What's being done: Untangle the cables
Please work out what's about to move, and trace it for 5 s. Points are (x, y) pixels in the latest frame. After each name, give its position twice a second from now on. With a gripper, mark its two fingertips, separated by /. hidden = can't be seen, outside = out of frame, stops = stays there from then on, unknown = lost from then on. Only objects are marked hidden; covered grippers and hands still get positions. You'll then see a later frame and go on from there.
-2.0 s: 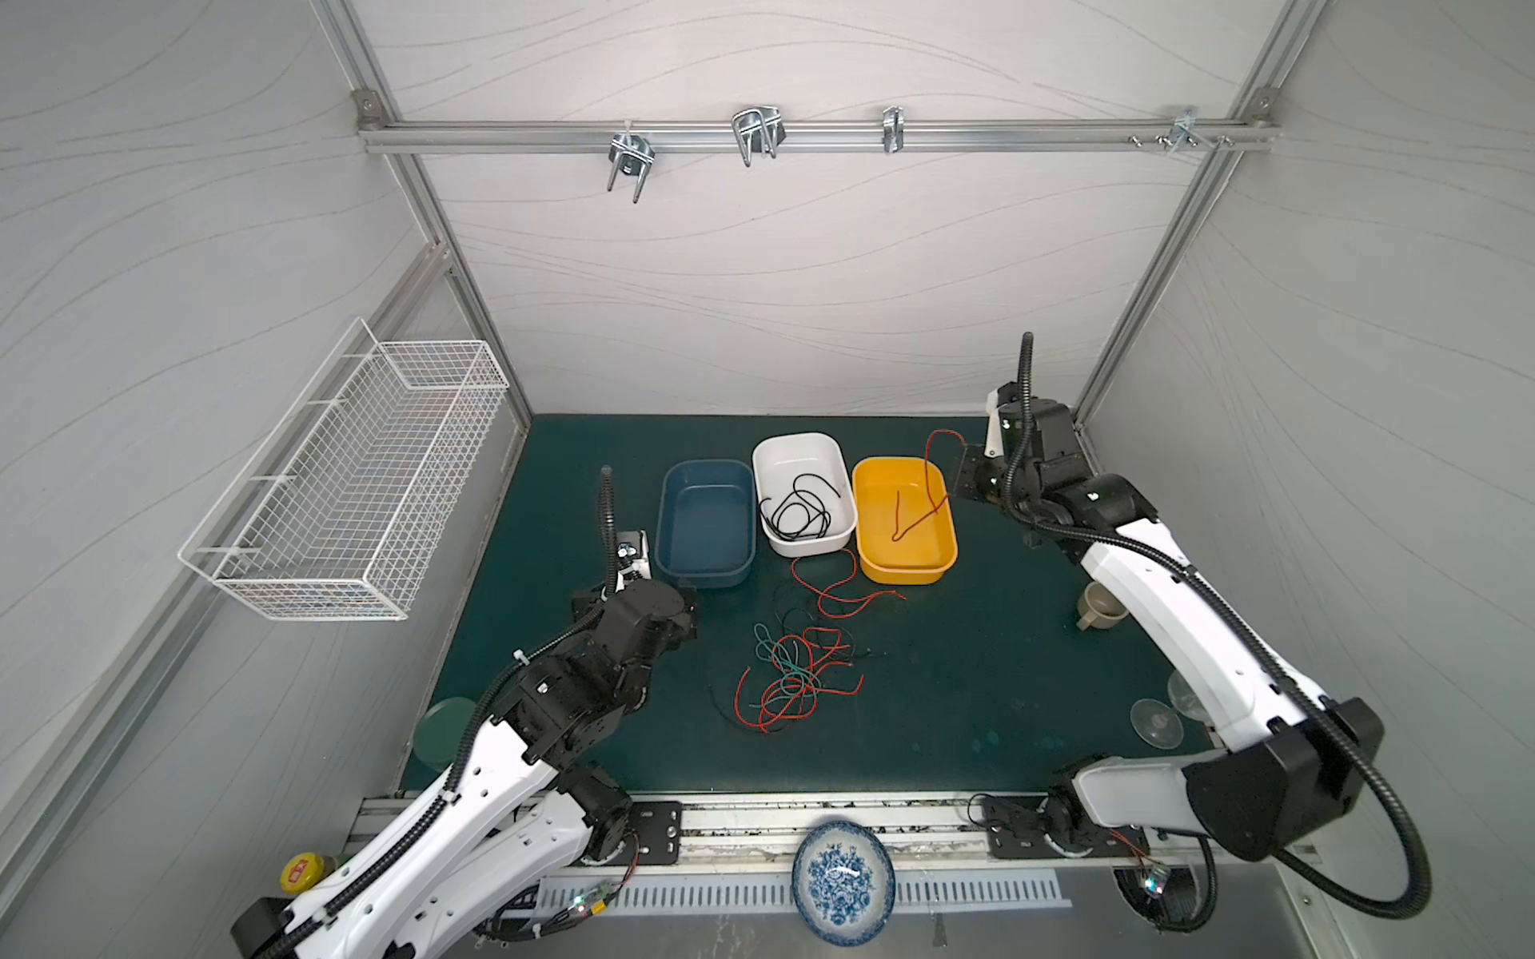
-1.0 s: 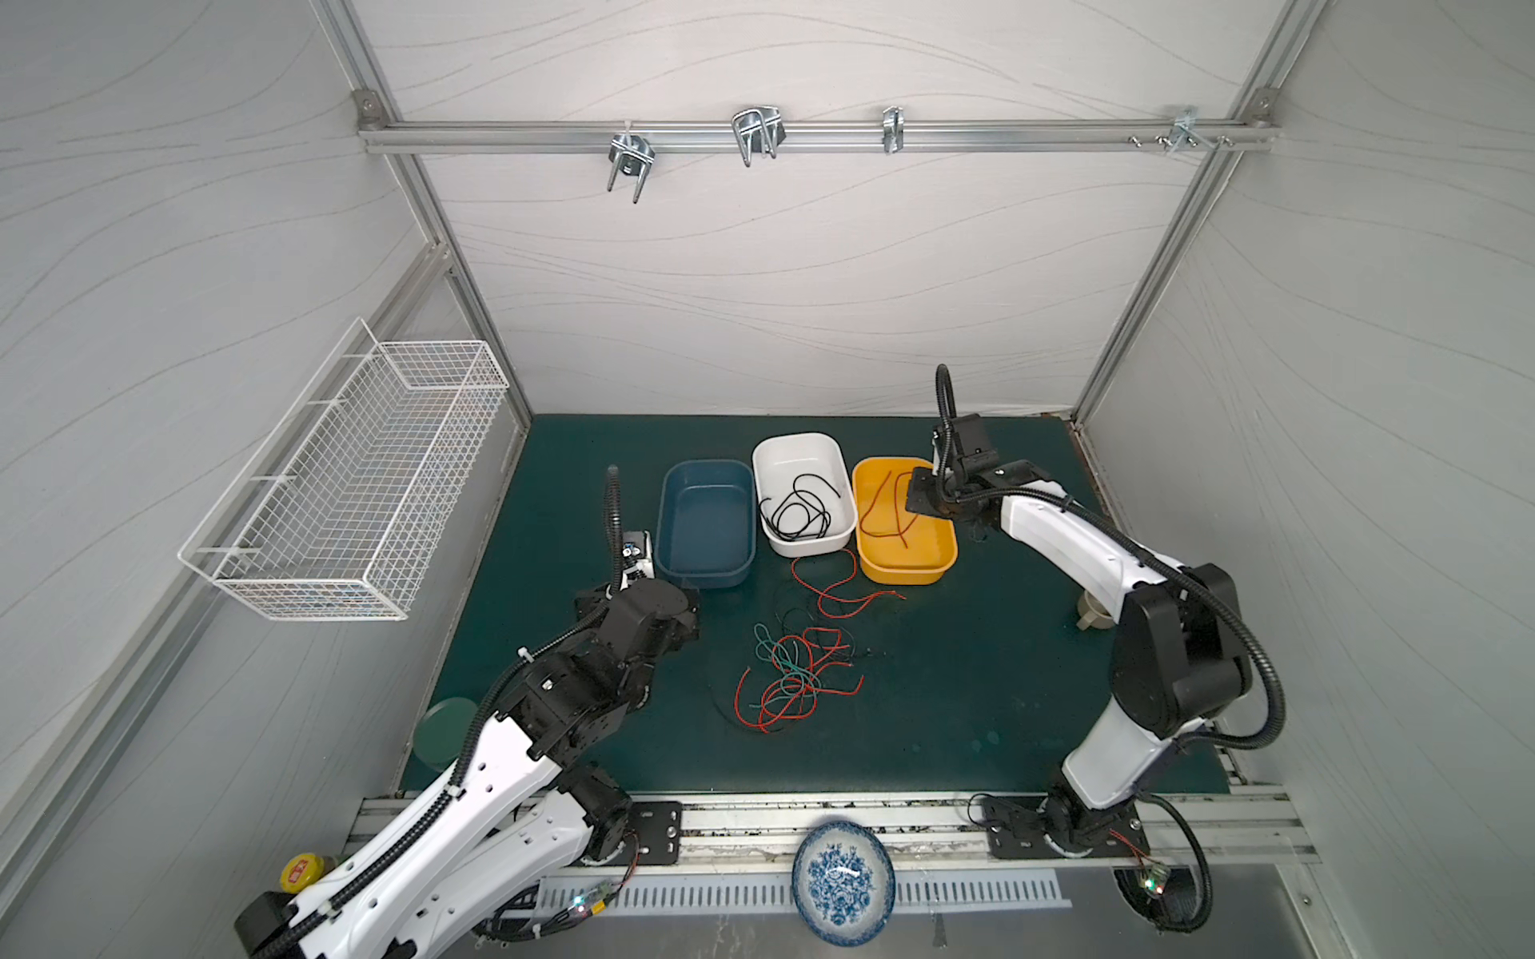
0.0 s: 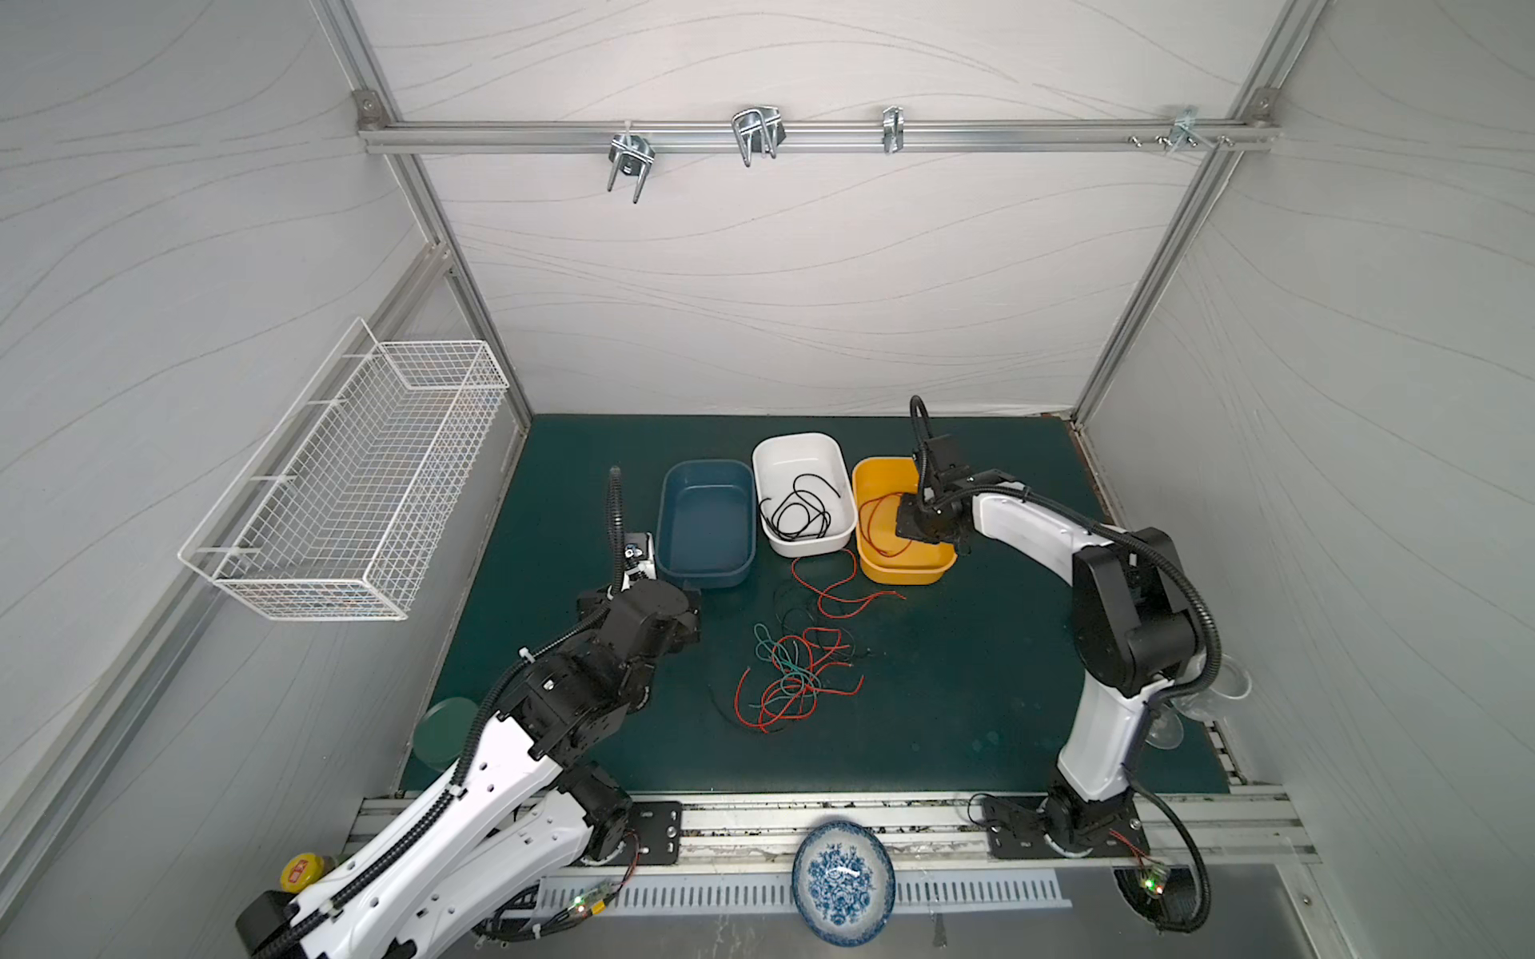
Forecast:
right gripper: (899, 520)/(899, 527) (906, 514)/(906, 534) (913, 503)/(913, 526) (874, 553)/(881, 577) (837, 611)/(849, 635) (832, 626)/(847, 650) (830, 626)/(842, 647) (830, 628)/(839, 645) (825, 631)/(830, 638) (825, 628)/(830, 635) (847, 604)/(849, 611)

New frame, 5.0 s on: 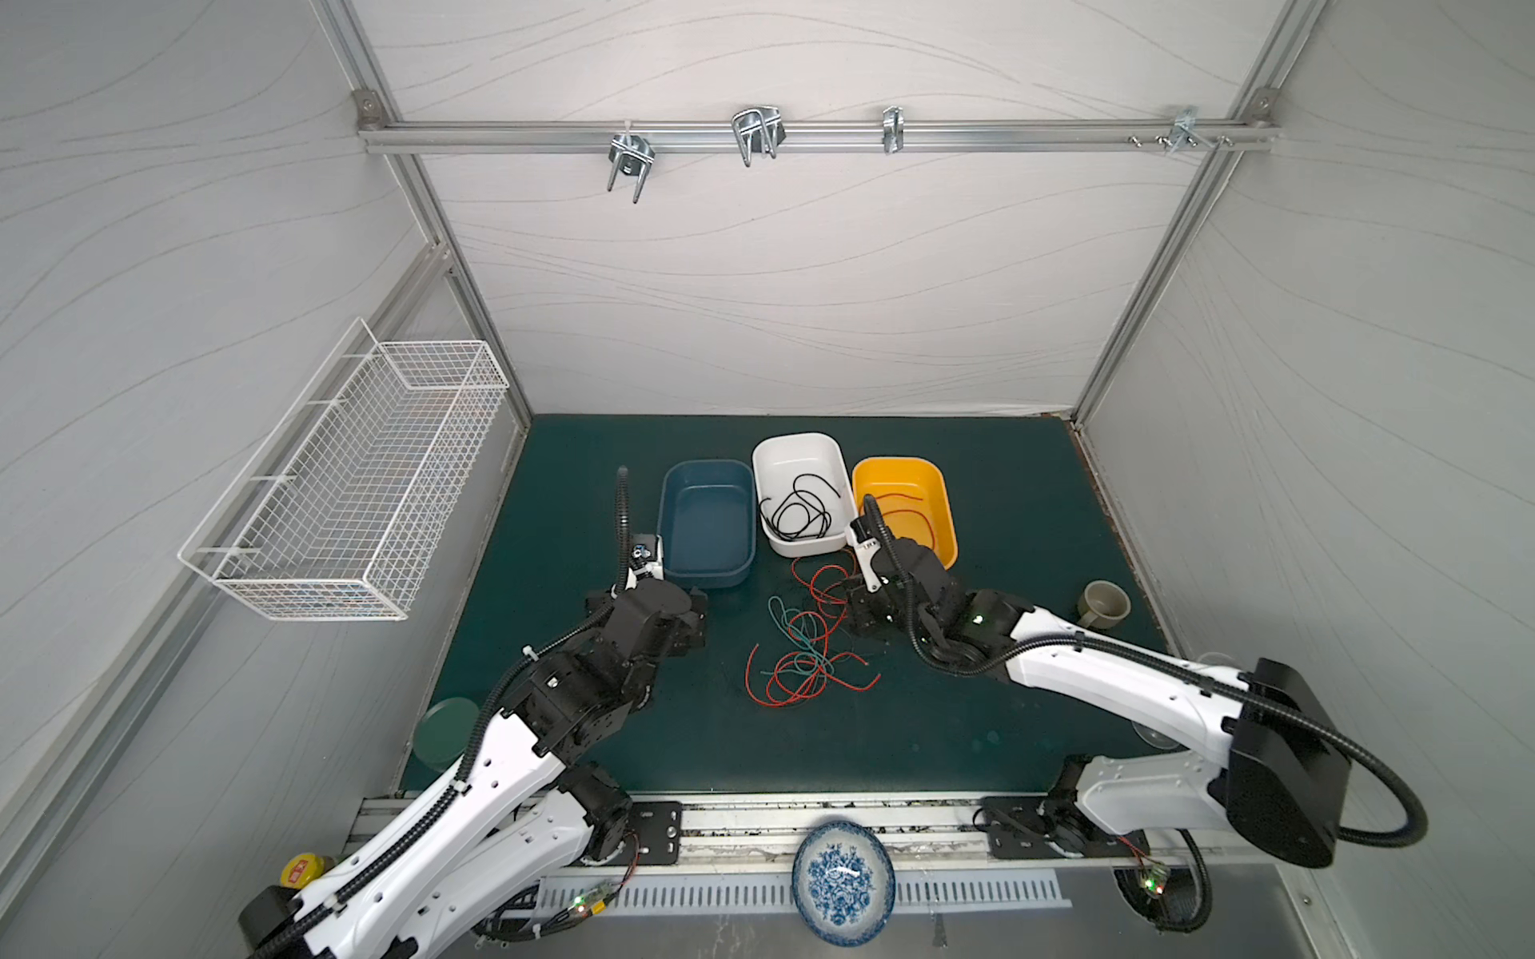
black cable: (813, 628) (828, 597) (819, 611) (816, 620) (812, 631) (807, 627) (800, 617) (791, 597) (778, 561) (766, 525) (777, 491)
red cable: (806, 667) (832, 616) (822, 636) (816, 644) (810, 656) (814, 653) (822, 642) (830, 636) (836, 639) stops
red cable: (823, 607) (835, 585) (829, 591) (828, 596) (822, 601) (827, 600) (838, 598) (847, 599) (855, 604) (863, 608) (866, 611)
green cable: (791, 628) (815, 585) (805, 611) (802, 624) (797, 643) (797, 643) (798, 635) (805, 632) (822, 634) (839, 636) (849, 638)
green cable: (803, 645) (823, 597) (813, 621) (809, 633) (803, 651) (804, 649) (808, 639) (818, 634) (836, 635) (855, 637) (866, 638)
left gripper: (698, 614)/(681, 609) (705, 626)/(698, 604) (763, 636)/(768, 610) (794, 642)/(799, 619) (804, 631)/(807, 617) (794, 616)/(796, 608) (782, 602)/(783, 595) (764, 582)/(764, 575) (739, 552)/(738, 545) (713, 522)/(711, 515) (723, 486)/(720, 479)
right gripper: (847, 604)/(849, 611) (856, 547)/(856, 554) (840, 559)/(840, 566) (833, 561)/(833, 568) (817, 576)/(817, 584) (831, 574)/(831, 581) (862, 565)/(862, 572) (889, 568)/(889, 575) (910, 591)/(910, 598) (932, 614)/(932, 621) (940, 628)/(940, 635)

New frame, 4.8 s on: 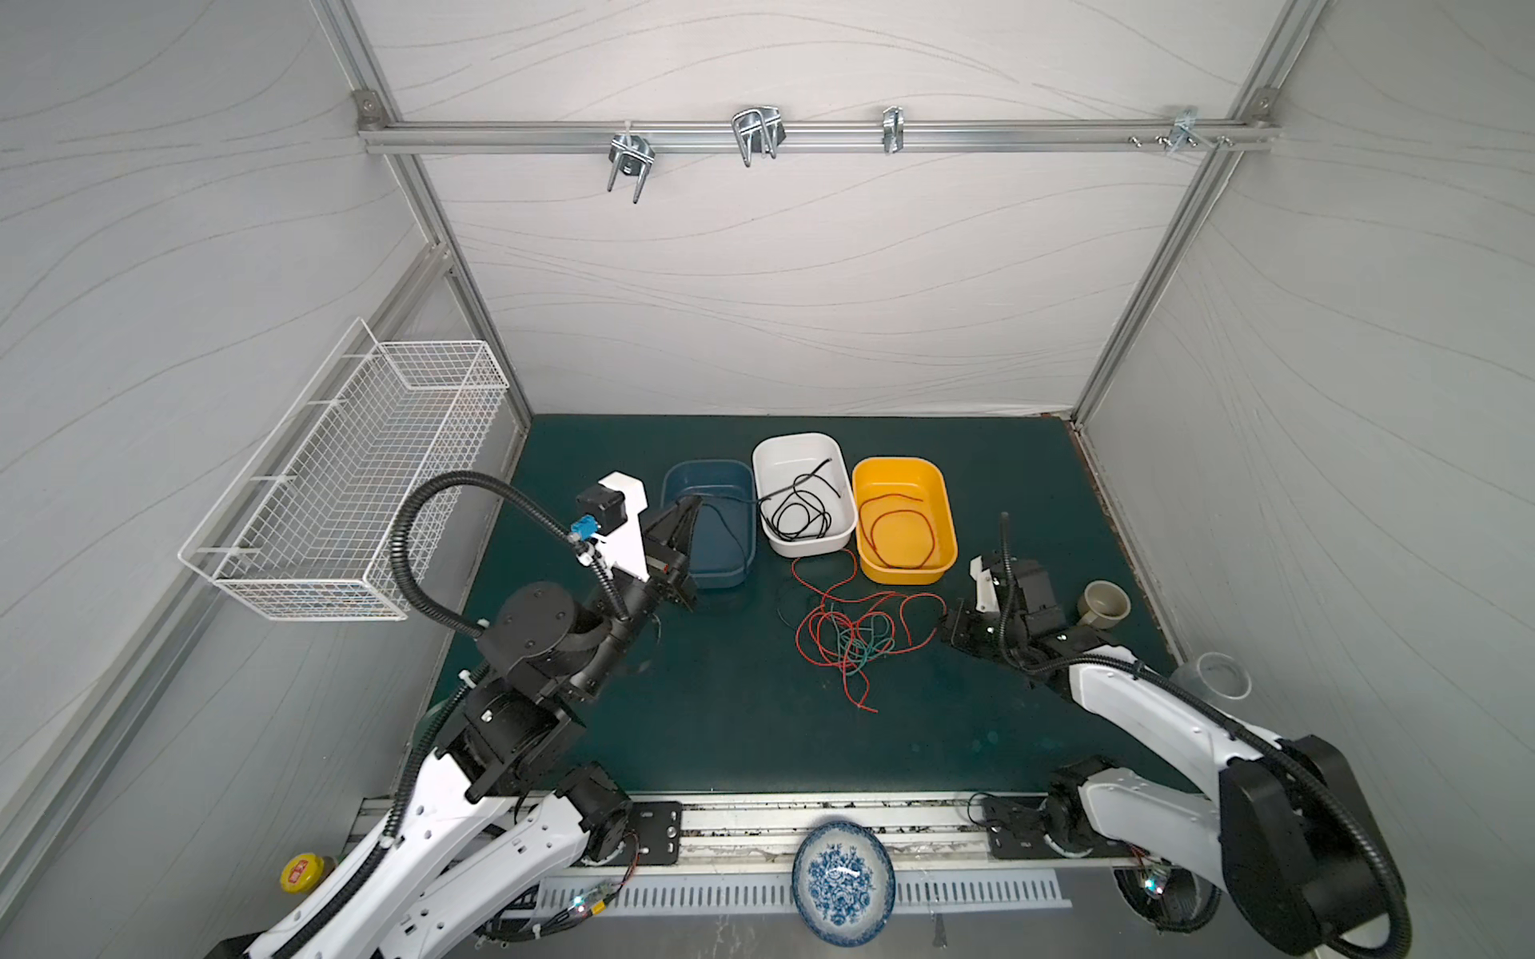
black cable: (758, 503) (806, 474) (817, 454) (820, 437) (823, 420) (817, 440) (811, 465) (807, 479) (807, 490) stops
left gripper: (698, 503)/(696, 496) (760, 460)/(755, 452) (780, 437)/(774, 431) (789, 420)/(783, 414) (799, 403)/(791, 398) (797, 428)/(789, 423) (794, 463)/(787, 458) (791, 482)/(783, 477) (804, 480)/(796, 476) (816, 479)/(809, 474) (829, 478)/(816, 471)

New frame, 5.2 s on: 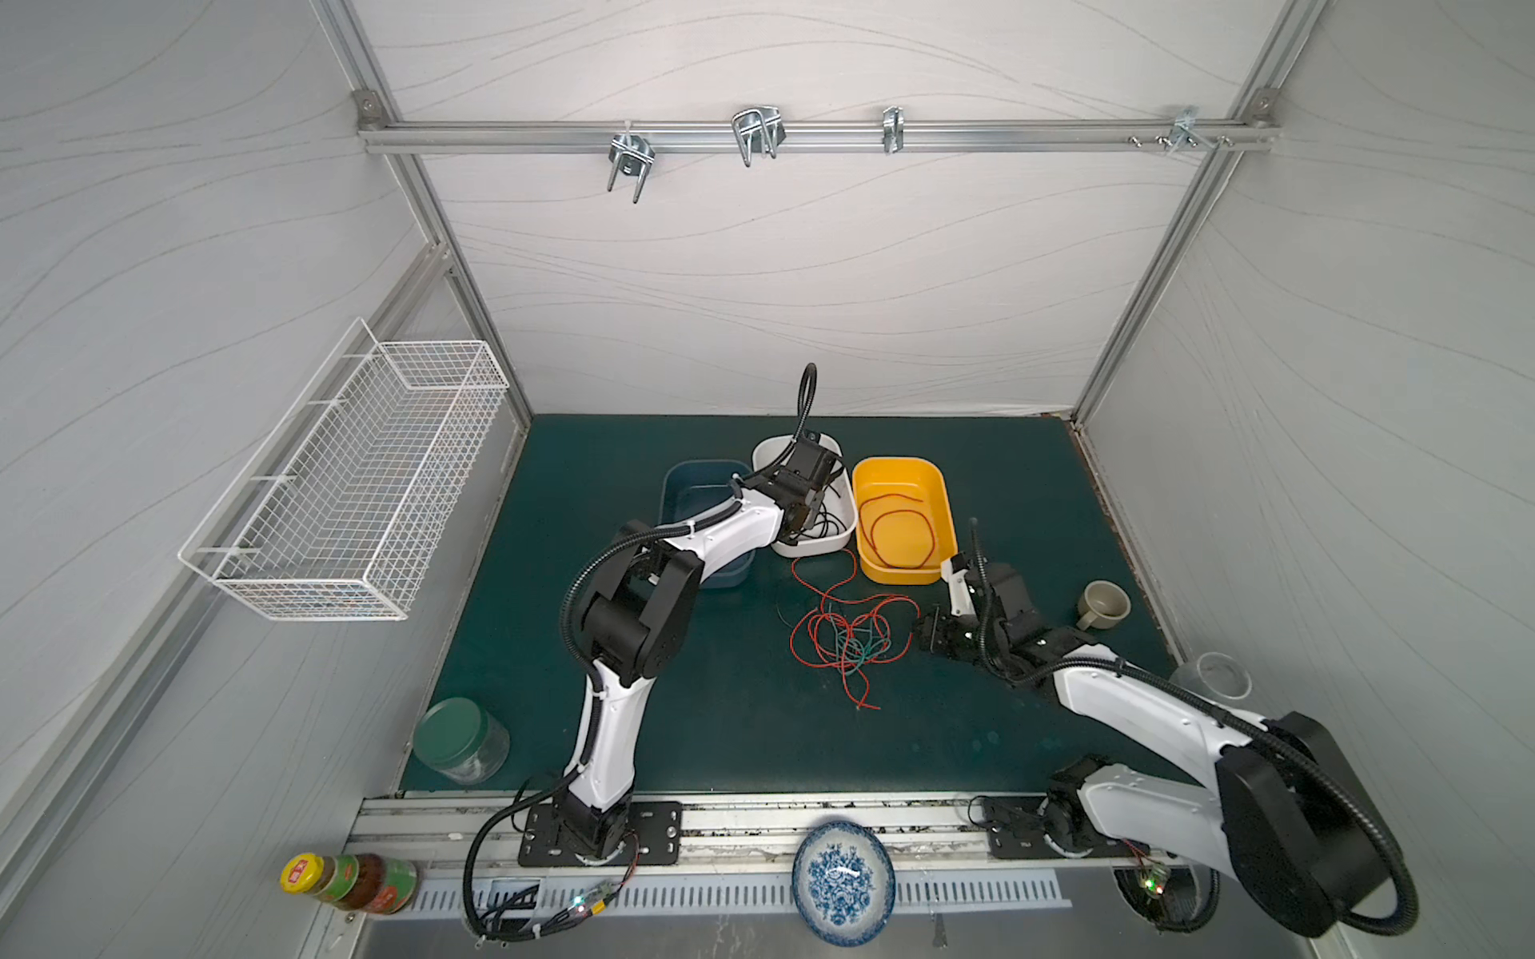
red cable: (844, 643) (844, 643) (844, 643) (844, 643) (844, 643) (844, 643) (844, 643) (844, 642) (840, 639) (826, 628) (797, 605)
green cable: (849, 638) (849, 638) (849, 638) (849, 638) (849, 638) (849, 638) (849, 638) (849, 638) (844, 639) (825, 630) (785, 604)
green cable: (866, 638) (866, 638) (866, 638) (866, 638) (866, 638) (866, 638) (866, 638) (865, 638) (859, 637) (839, 627) (796, 601)
left gripper: (837, 475)/(820, 468) (844, 475)/(820, 465) (842, 446)/(820, 436) (842, 537)/(829, 520) (842, 629)/(838, 604) (845, 656)/(844, 629) (850, 661)/(850, 637) (855, 641)/(853, 632) (841, 630)/(839, 622) (800, 620)/(798, 612) (757, 590)/(755, 583)

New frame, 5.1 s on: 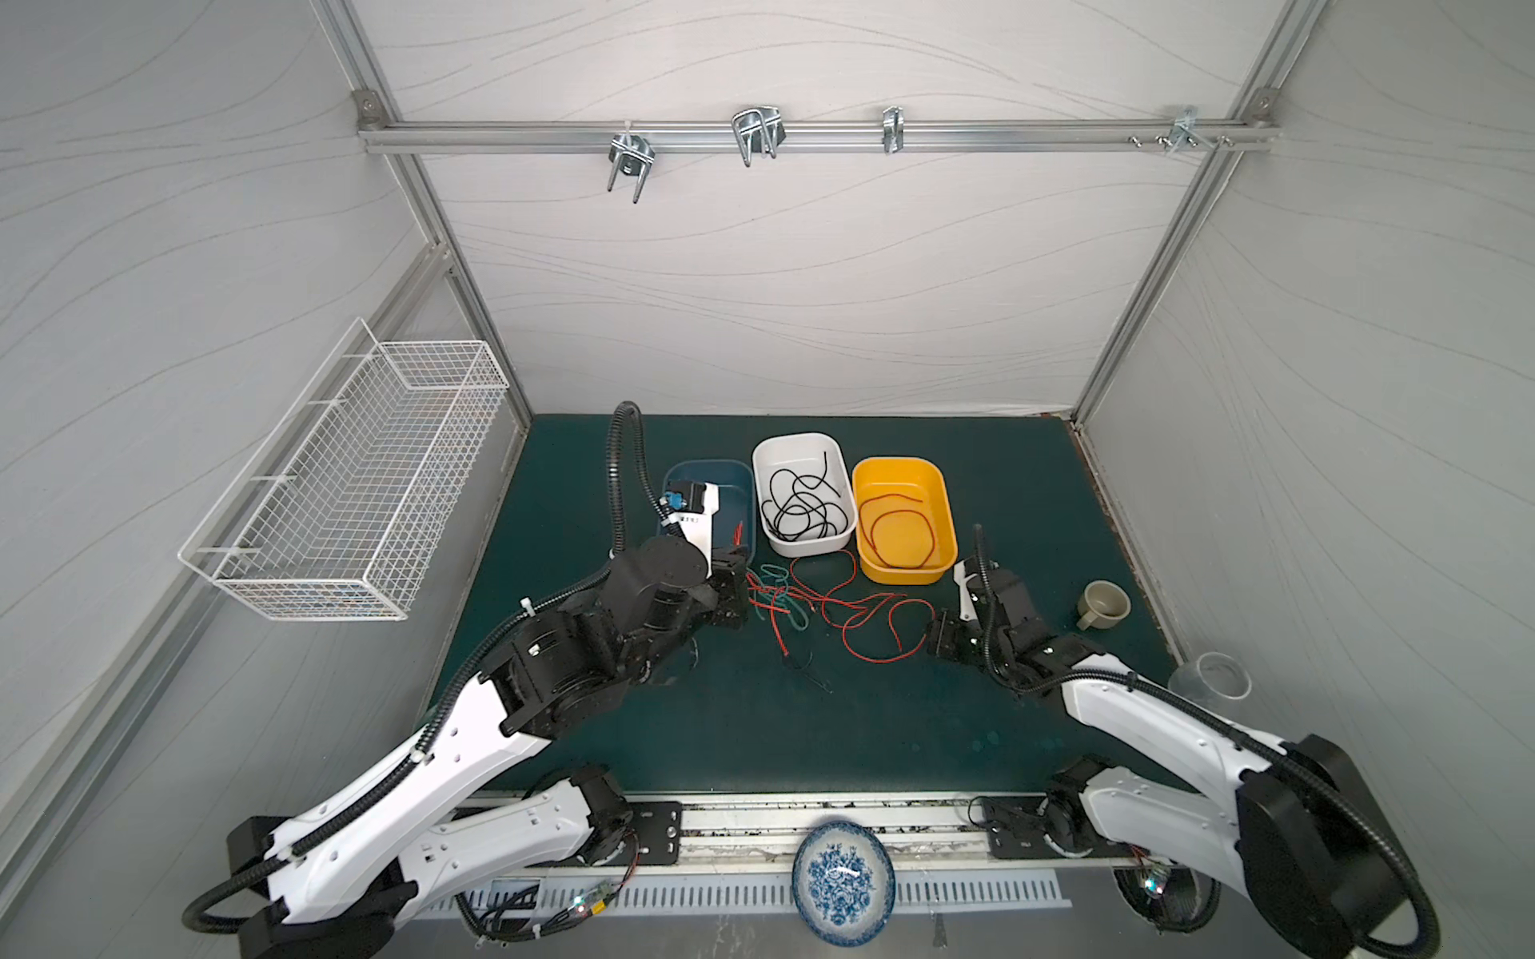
red cable: (789, 599) (772, 592) (770, 587) (791, 604) (806, 615) (829, 624) (849, 633) (868, 641) (874, 639) (888, 643) (861, 623)
green cable: (775, 597) (760, 619) (760, 628) (760, 632) (760, 633) (760, 633) hidden hidden hidden hidden hidden
green cable: (784, 595) (767, 592) (765, 590) (776, 607) (792, 624) (817, 634) (834, 638) (849, 642) (855, 643) stops
left gripper: (746, 583)/(744, 575) (724, 563)/(722, 556) (715, 544)/(712, 537) (764, 568)/(761, 558) (799, 579)/(797, 569) (837, 595)/(836, 581) (860, 606)/(858, 589) (880, 617)/(878, 596) (884, 615)/(882, 599) (893, 619)/(891, 610) (851, 592)/(849, 584)
right gripper: (940, 633)/(940, 640) (940, 638)/(940, 645) (938, 638)/(938, 645) (904, 631)/(904, 639) (870, 639)/(870, 648) (853, 657)/(851, 668) (853, 655)/(849, 667) (854, 650)/(849, 662) (856, 650)/(851, 662) (866, 649)/(861, 661) (876, 640)/(872, 651)

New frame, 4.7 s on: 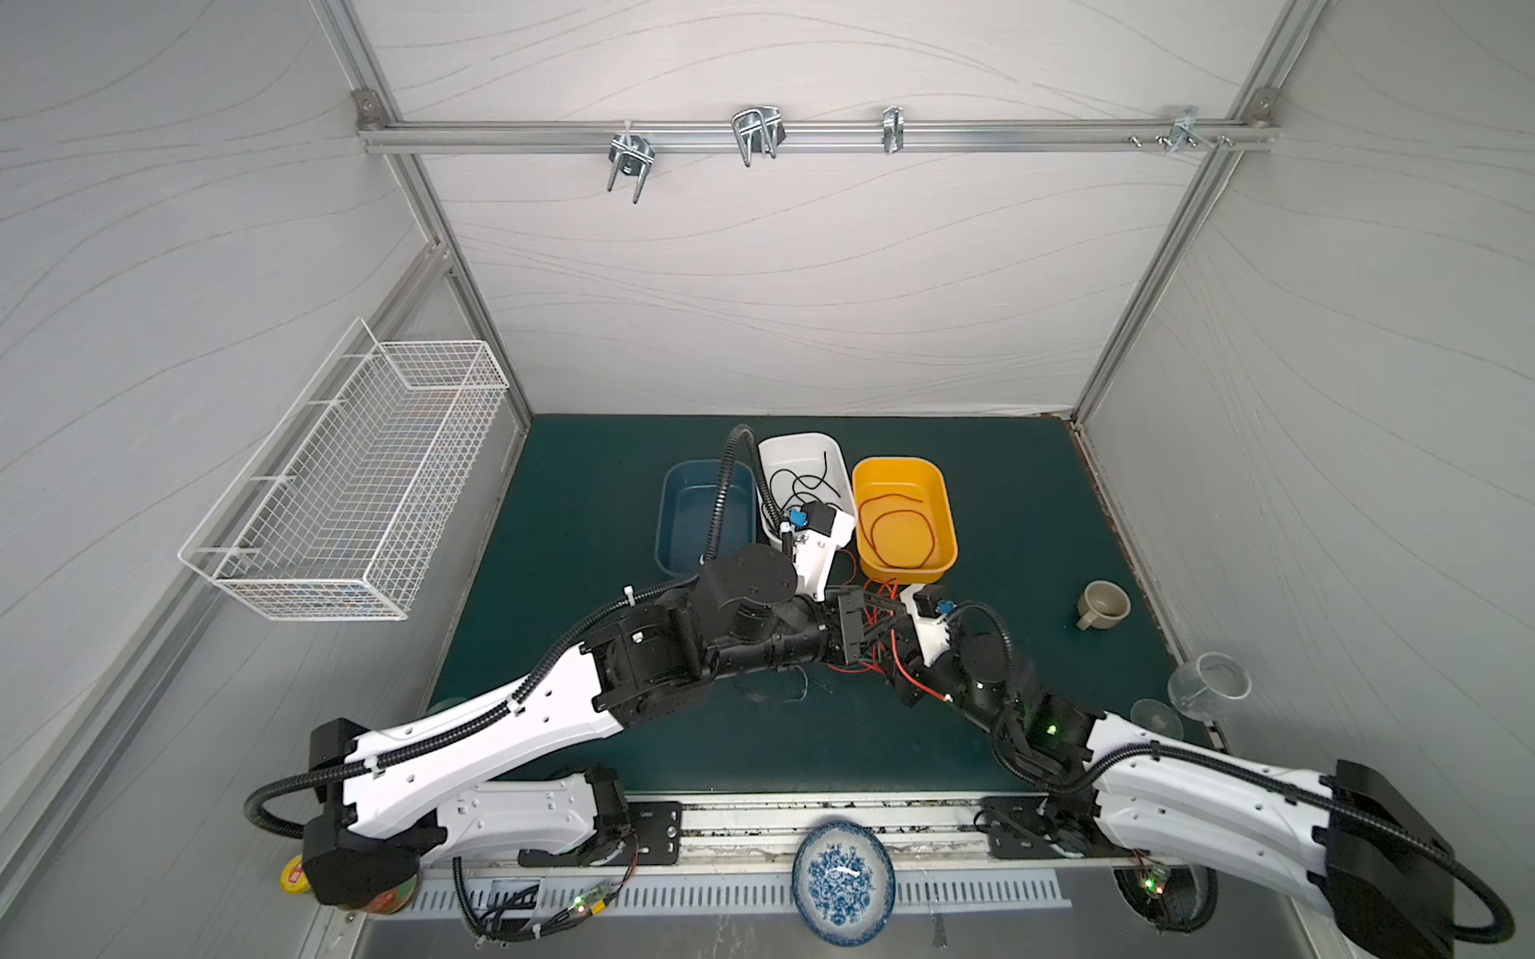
red cable: (892, 643) (845, 613) (790, 583) (732, 559) (748, 537) (830, 508) (899, 489) (901, 502) (903, 515) (904, 526) (904, 535)
green cable: (866, 643) (865, 641) (866, 643) (879, 649) (889, 645) (902, 640) stops
left gripper: (895, 623)/(892, 616) (829, 576)/(827, 569) (753, 528)/(750, 520) (697, 506)/(694, 499) (739, 492)/(737, 484) (832, 455)/(830, 448) (902, 415)/(899, 408) (911, 439)/(907, 432) (920, 463)/(914, 457) (922, 487)/(915, 482) (914, 511)/(907, 506)
right gripper: (871, 647)/(866, 659) (878, 636)/(875, 646) (885, 627)/(883, 637) (887, 634)/(885, 645) (898, 630)/(895, 650) (917, 613)/(912, 652) stops

